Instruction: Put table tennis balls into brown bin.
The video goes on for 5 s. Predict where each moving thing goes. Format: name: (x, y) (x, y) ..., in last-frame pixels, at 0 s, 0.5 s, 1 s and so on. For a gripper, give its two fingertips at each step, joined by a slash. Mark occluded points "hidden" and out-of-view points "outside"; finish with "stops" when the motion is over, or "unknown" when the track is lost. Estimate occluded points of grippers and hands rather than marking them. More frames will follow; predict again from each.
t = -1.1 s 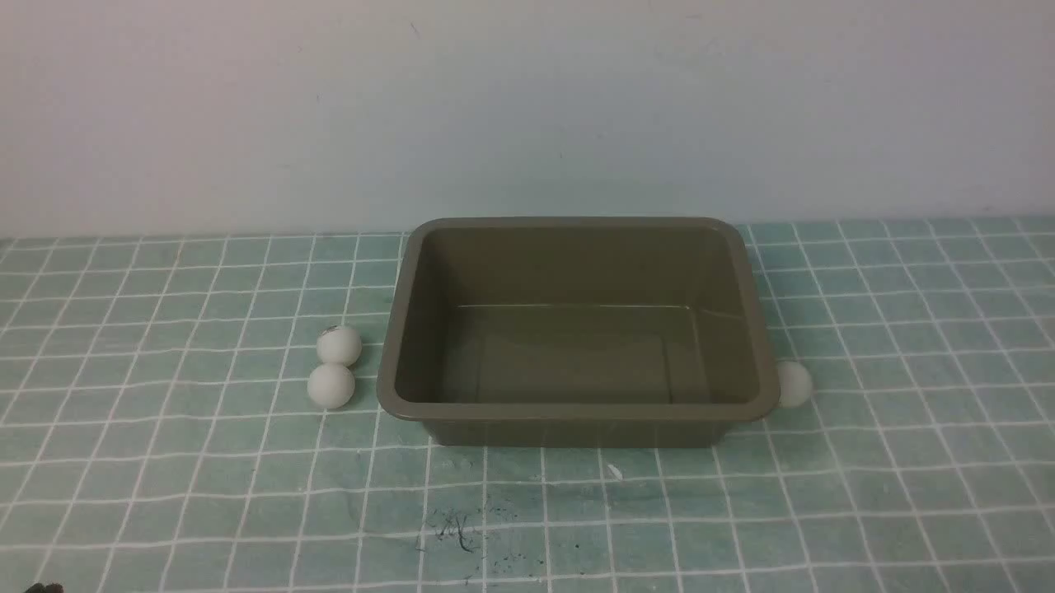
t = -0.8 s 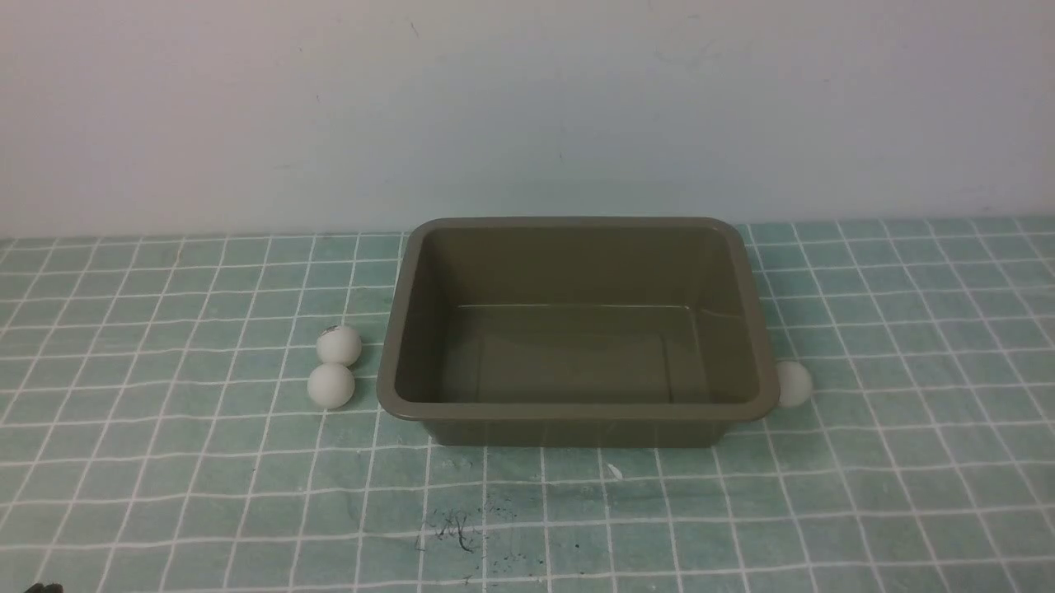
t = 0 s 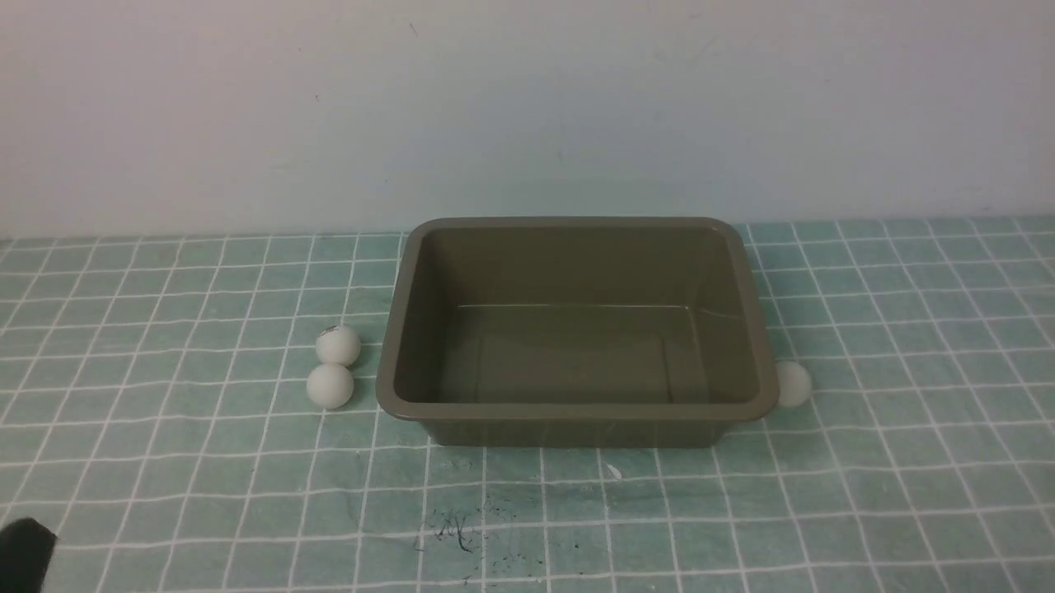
white table tennis ball: (331, 385) (331, 385) (331, 385) (331, 385) (322, 383) (308, 381) hidden hidden (473, 413) (497, 412) (501, 412)
white table tennis ball: (790, 385) (790, 385) (790, 385) (790, 385) (790, 385) (790, 385) (791, 366) (795, 316) (799, 267) (651, 323) (564, 367)
robot's left gripper: (34, 542)/(34, 542) outside (235, 433)/(235, 433) (298, 385)/(301, 385) (292, 382)/(351, 381) (277, 317)/(316, 322) (429, 307)/(478, 325) (246, 208)/(253, 209) (272, 300)/(308, 303) (317, 345)/(349, 350) (461, 205)/(496, 214)
robot's right gripper: outside outside outside outside outside outside (853, 325)/(891, 328) (763, 370)/(823, 379) (811, 290)/(855, 297) (677, 203)/(743, 201) outside

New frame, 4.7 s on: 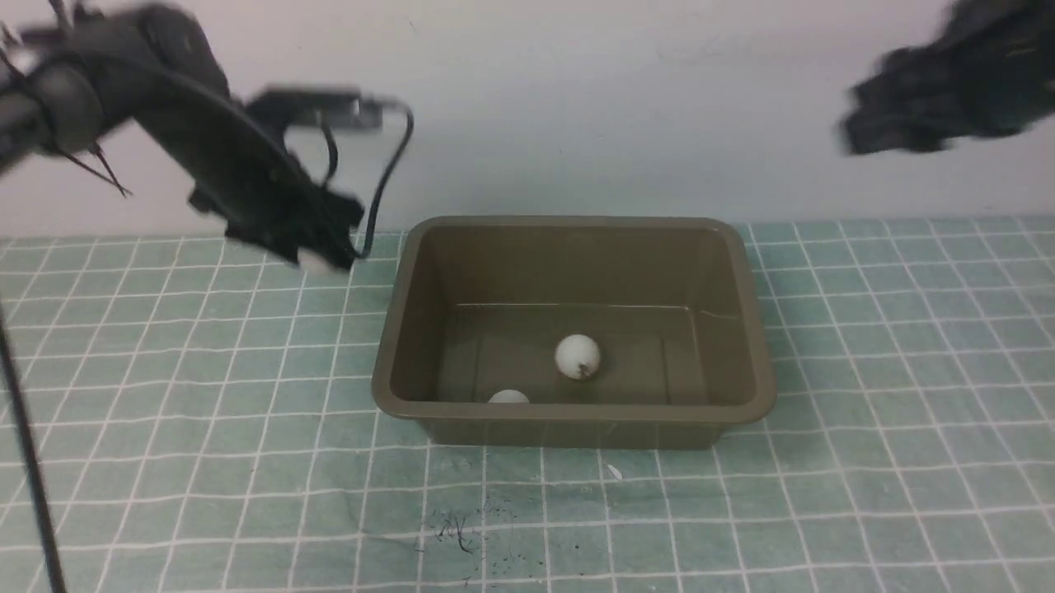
white table tennis ball: (509, 412) (495, 412) (480, 413) (468, 413) stops
white table tennis ball: hidden hidden hidden (526, 371) (555, 378) (577, 384) (598, 389) (588, 385) (568, 385) stops
white table tennis ball: (577, 356) (555, 374) (532, 392) (514, 407) stops
robot's left gripper: (317, 251)/(353, 256) (476, 263)/(525, 276) (390, 89)/(391, 90) (221, 168)/(221, 168) (171, 356)/(171, 356) (24, 550)/(24, 550) outside stops
robot's right gripper: (879, 136)/(912, 132) outside outside outside outside outside outside outside outside outside outside

